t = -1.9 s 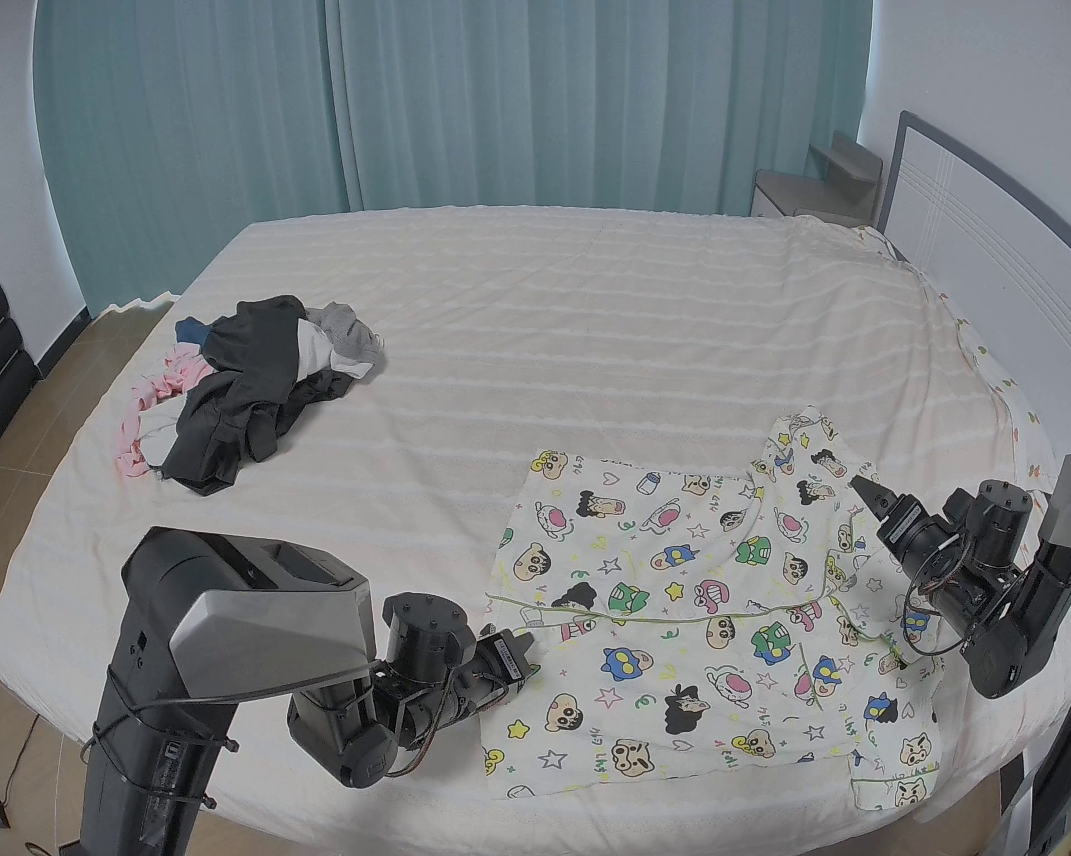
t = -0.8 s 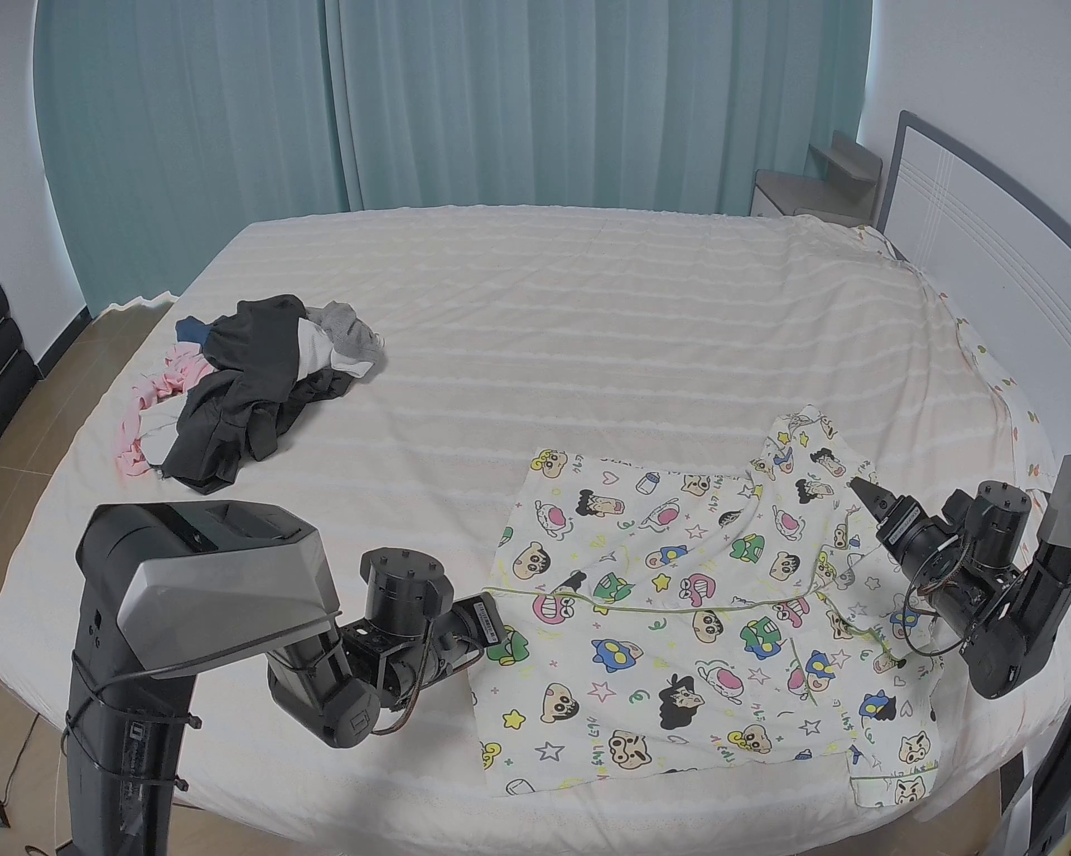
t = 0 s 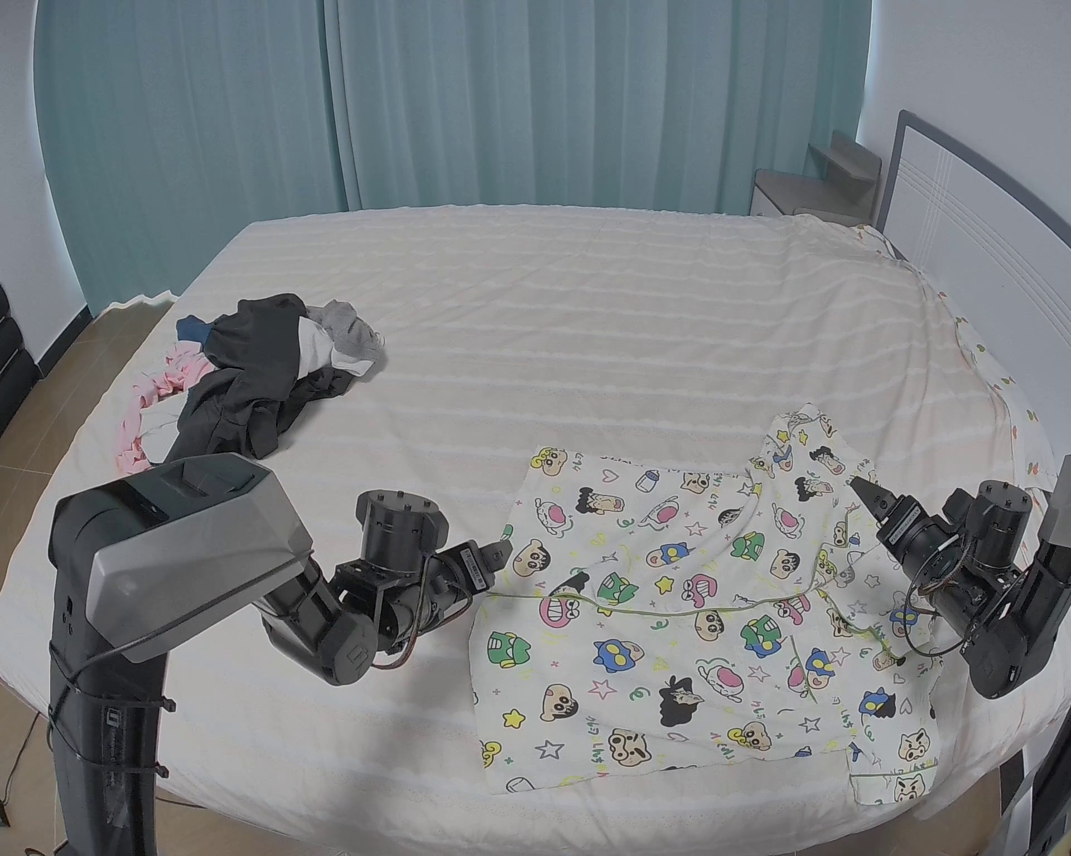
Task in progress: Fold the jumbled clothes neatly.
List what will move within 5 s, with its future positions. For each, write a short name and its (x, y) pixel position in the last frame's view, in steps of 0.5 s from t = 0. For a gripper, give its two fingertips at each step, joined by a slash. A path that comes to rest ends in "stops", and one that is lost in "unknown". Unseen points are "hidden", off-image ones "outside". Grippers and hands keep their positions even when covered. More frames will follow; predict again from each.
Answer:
white cartoon-print pajama shirt: (706, 619) (706, 619) (707, 632) (708, 640) stops
left gripper: (510, 543)/(507, 553) (520, 517)/(517, 527) (540, 526)/(536, 537) (546, 519)/(543, 530) (563, 501)/(560, 511) (569, 510)/(568, 529) (559, 514)/(559, 534) (545, 515)/(546, 528) (527, 511)/(529, 522) (507, 506)/(510, 517) (490, 507)/(492, 517)

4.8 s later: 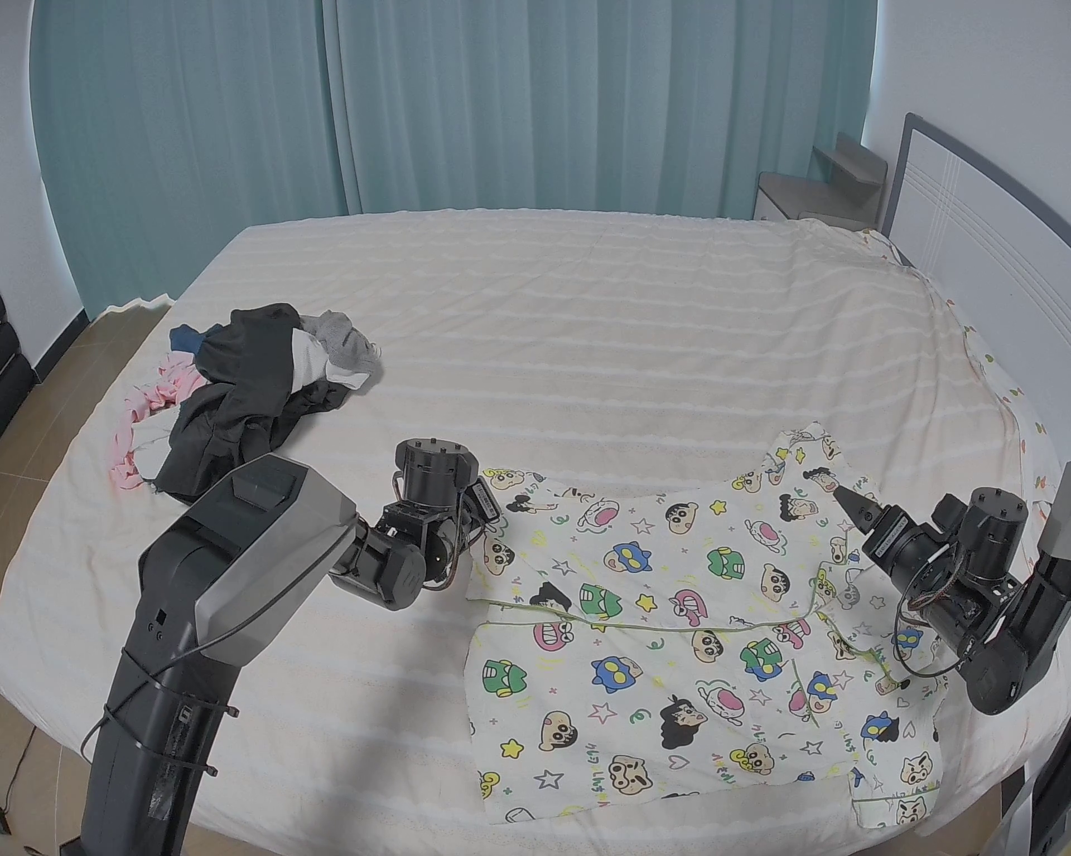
white cartoon-print pajama shirt: (699, 640) (699, 640) (699, 640) (699, 640) (697, 618) (687, 562) (682, 541) (668, 542) (652, 546) (636, 551) (633, 552)
left gripper: (495, 503)/(499, 513) (481, 512)/(483, 523) (467, 522)/(467, 533) (444, 571)/(442, 580) (446, 606)/(444, 614) (482, 633)/(481, 640) (486, 621)/(485, 628) (483, 631)/(481, 638) (480, 648)/(479, 656) (477, 665)/(476, 674) (477, 662)/(475, 671)
right gripper: (833, 488)/(837, 495) (835, 489)/(838, 496) (837, 490)/(840, 497) (840, 533)/(842, 540) (839, 551)/(841, 558) (836, 558)/(837, 565) (834, 564)/(835, 571) stops

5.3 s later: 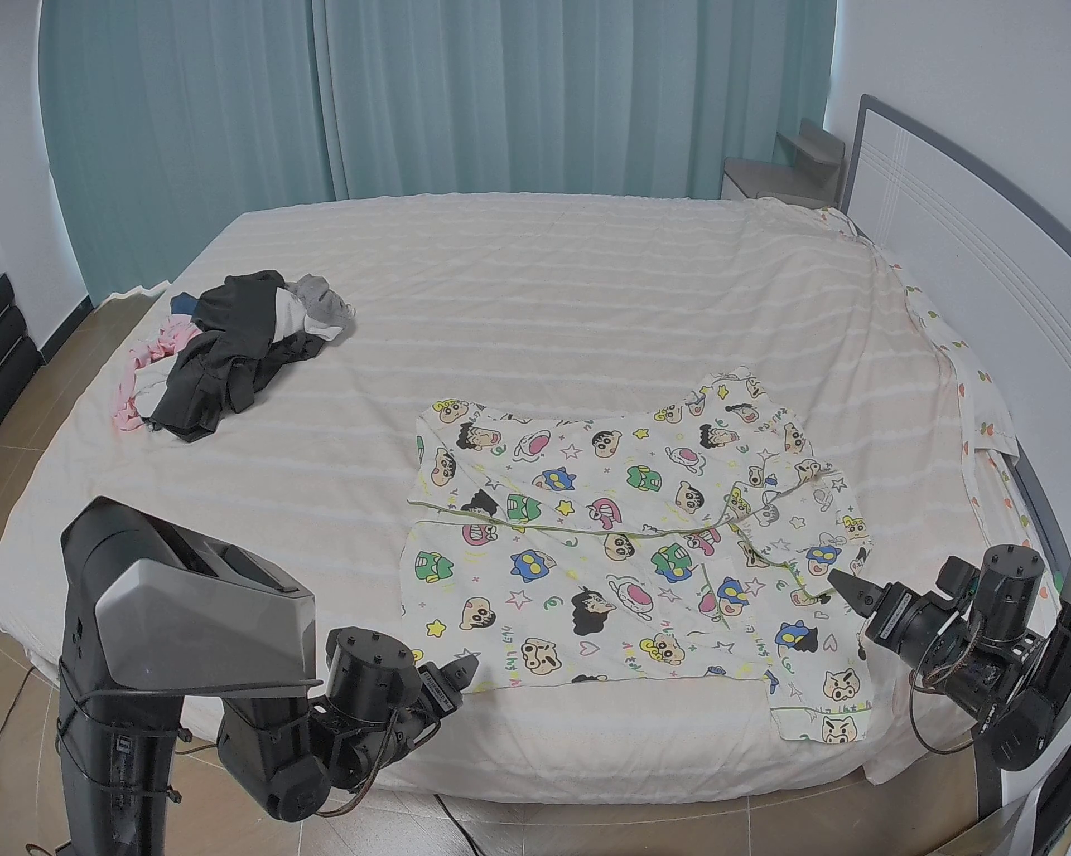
left gripper: (477, 657)/(475, 667) (487, 649)/(477, 685) (469, 663)/(469, 687) (456, 674)/(461, 687) (451, 678)/(456, 688) (448, 681)/(453, 689) (445, 682)/(450, 690) (445, 684)/(450, 692) (444, 689)/(449, 697) (442, 695)/(447, 704) (437, 710)/(442, 719)
right gripper: (828, 572)/(830, 578) (827, 573)/(828, 580) (824, 582)/(825, 589) (829, 601)/(831, 608) (841, 636)/(842, 643) (817, 664)/(818, 671) (797, 686)/(801, 694) (795, 698)/(801, 706) (807, 704)/(811, 710) (817, 710)/(820, 715) (819, 718)/(823, 723)

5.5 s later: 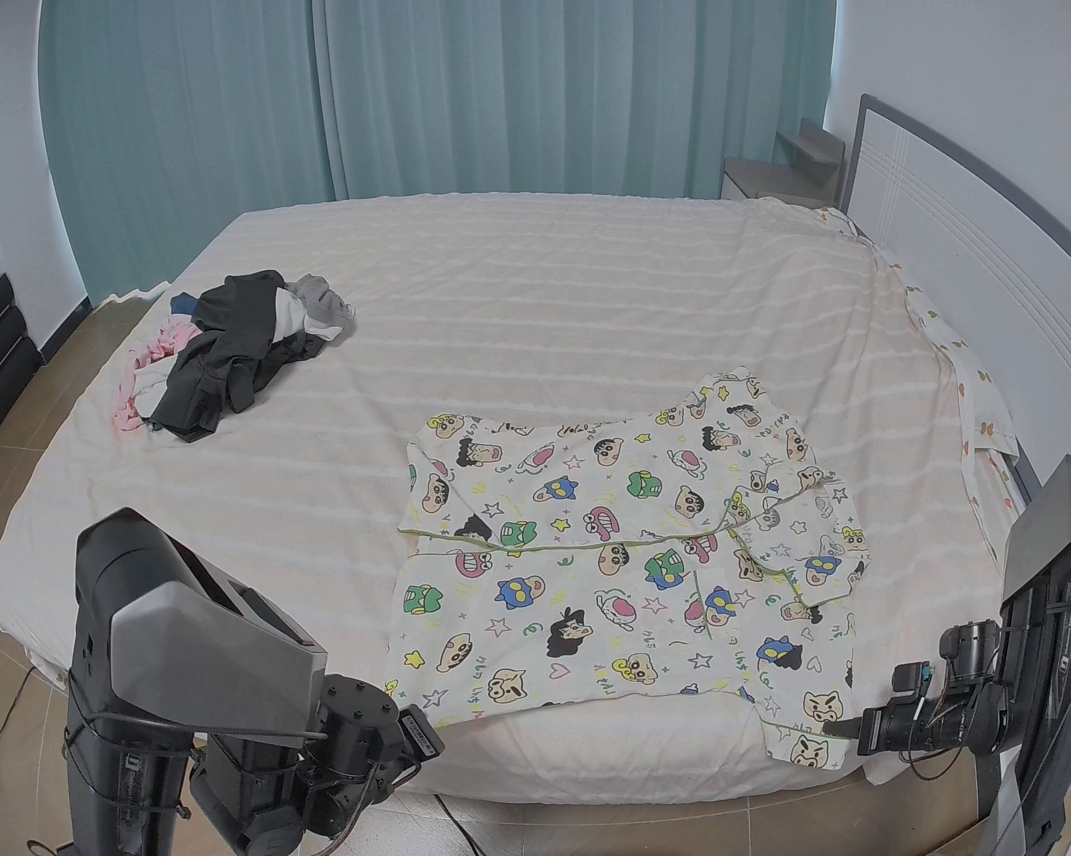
white cartoon-print pajama shirt: (626, 570) (626, 570) (626, 570) (625, 571) (621, 579) (620, 591) (622, 597) (624, 588) (629, 575) (631, 560) (629, 548)
left gripper: (432, 726)/(437, 734) (433, 719)/(438, 727) (433, 719)/(438, 727) (428, 721)/(433, 729) (419, 735)/(424, 743) (413, 749)/(418, 758) (416, 739)/(421, 747) (435, 689)/(439, 697) (465, 635)/(469, 644) (480, 557)/(484, 565) (479, 555)/(482, 563)
right gripper: (822, 726)/(825, 731) (806, 719)/(811, 725) (778, 710)/(785, 716) (781, 701)/(785, 706) (796, 712)/(799, 717) (803, 734)/(806, 739) (808, 735)/(811, 740) (809, 690)/(812, 695) (802, 659)/(805, 664) (792, 610)/(795, 615) (787, 572)/(790, 577)

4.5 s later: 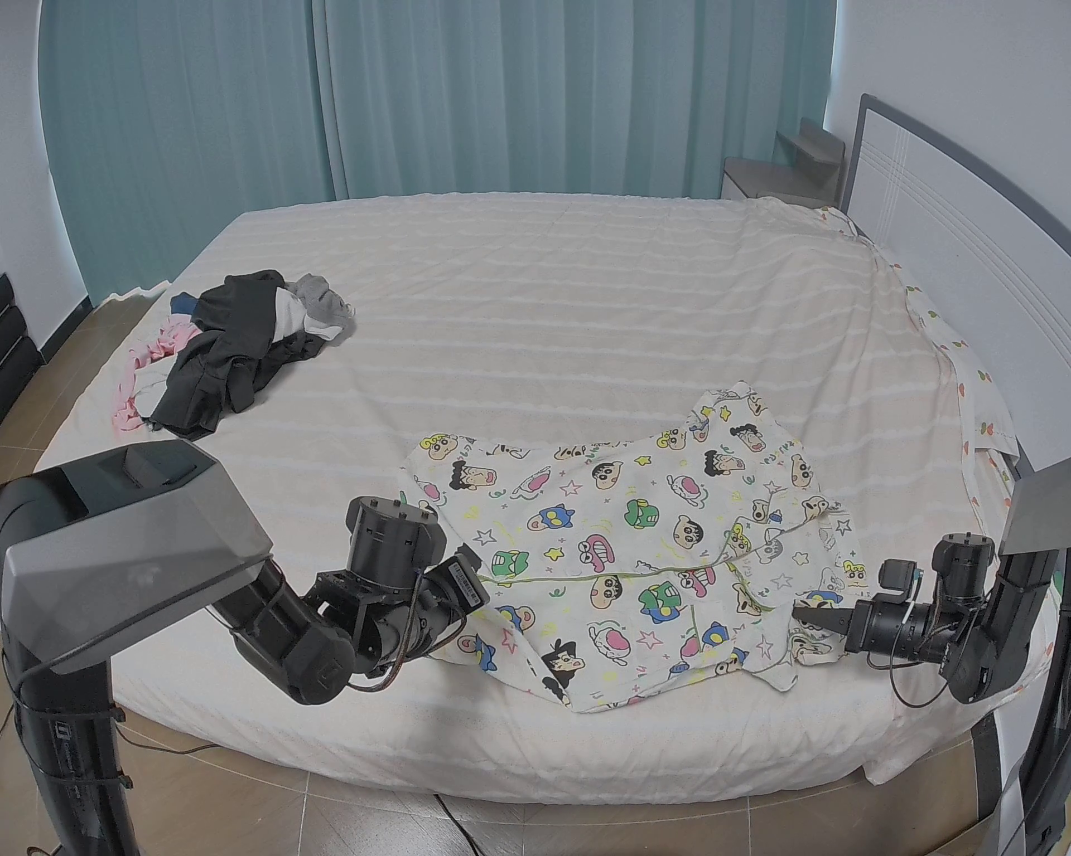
white cartoon-print pajama shirt: (631, 560) (629, 548) (629, 540) (628, 534) stops
left gripper: (480, 557)/(484, 565) (479, 555)/(482, 563) (477, 558)/(479, 565) (472, 550)/(475, 556) (453, 547)/(455, 553) (449, 534)/(446, 557) (443, 526)/(433, 566) (418, 548)/(392, 599) (392, 569)/(350, 631) (373, 591)/(336, 664) (370, 598)/(333, 673)
right gripper: (792, 610)/(795, 615) (787, 572)/(790, 577) (782, 538)/(785, 543) (786, 527)/(789, 532) (792, 525)/(795, 530) (786, 517)/(795, 531) (784, 506)/(798, 531) (807, 486)/(823, 527) (830, 466)/(848, 524) (794, 499)/(816, 562) (794, 522)/(819, 582)

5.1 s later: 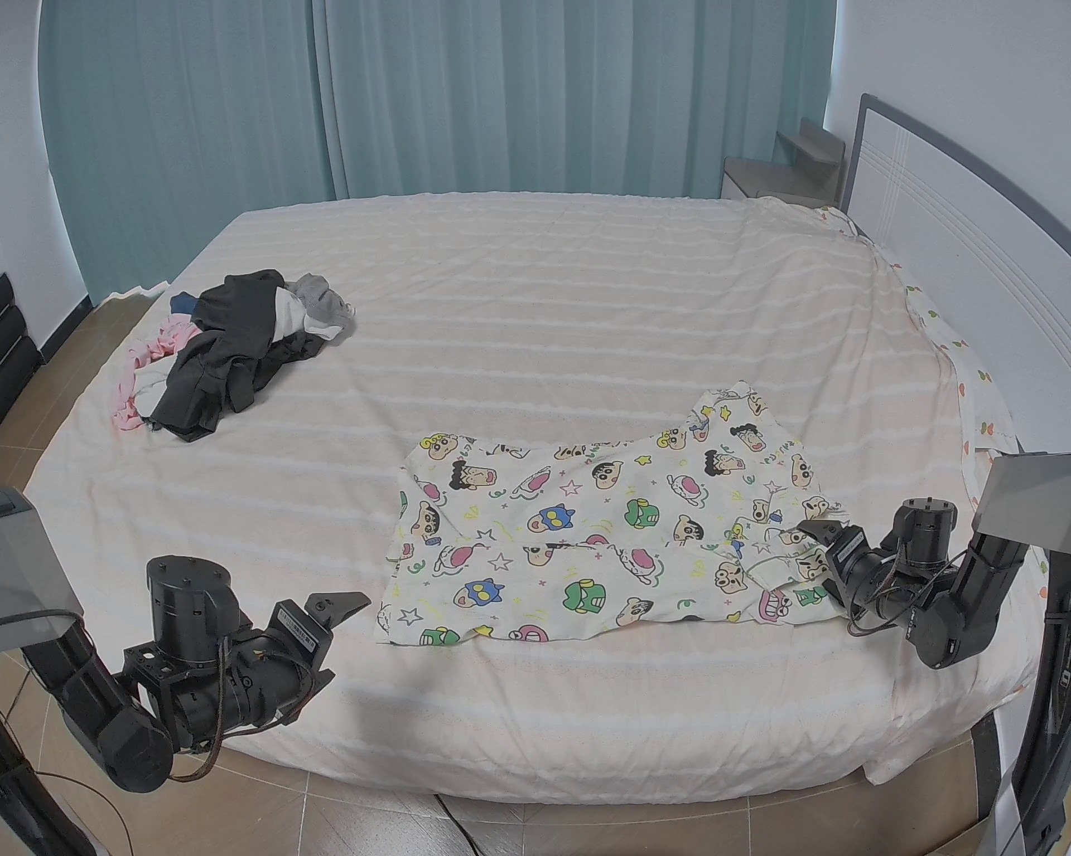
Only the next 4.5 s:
right gripper: (797, 525)/(822, 585) (790, 531)/(816, 591) (782, 537)/(810, 597) (775, 540)/(803, 600) (767, 537)/(793, 598) (762, 530)/(785, 592) (767, 525)/(787, 584) (776, 536)/(790, 573) (785, 546)/(793, 561) (793, 542)/(799, 550)

